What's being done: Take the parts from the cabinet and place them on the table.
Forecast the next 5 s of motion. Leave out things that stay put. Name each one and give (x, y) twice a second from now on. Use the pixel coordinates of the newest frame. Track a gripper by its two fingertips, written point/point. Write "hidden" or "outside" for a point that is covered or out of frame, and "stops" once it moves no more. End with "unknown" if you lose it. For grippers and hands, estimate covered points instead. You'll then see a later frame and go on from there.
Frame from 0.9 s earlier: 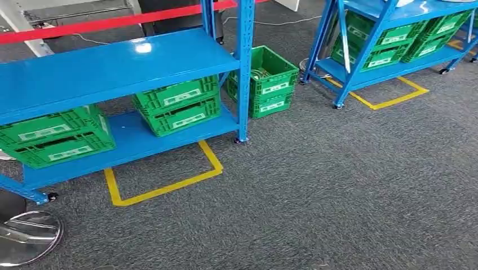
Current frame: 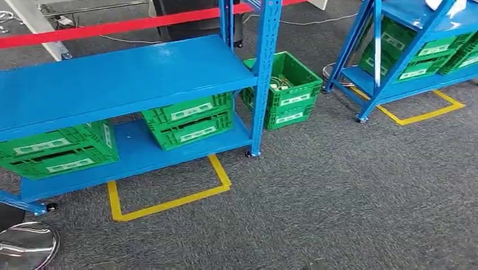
right gripper: (312, 265)/(320, 266) (323, 268)/(330, 269) (321, 266)/(329, 266) (322, 266)/(329, 266) (324, 267)/(332, 268) stops

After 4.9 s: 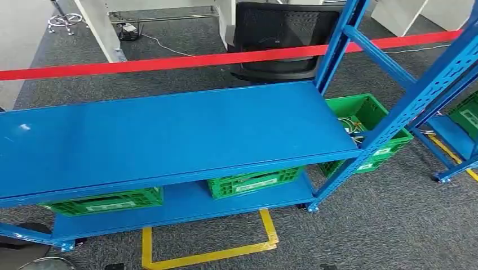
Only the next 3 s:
left gripper: (111, 266)/(118, 266) (111, 266)/(118, 266) (134, 260)/(140, 261) (144, 256)/(150, 257) (142, 255)/(148, 255) (126, 261)/(132, 261) (108, 267)/(116, 266)
right gripper: (325, 267)/(332, 268) (328, 266)/(335, 266) outside outside outside outside (332, 268)/(345, 264)

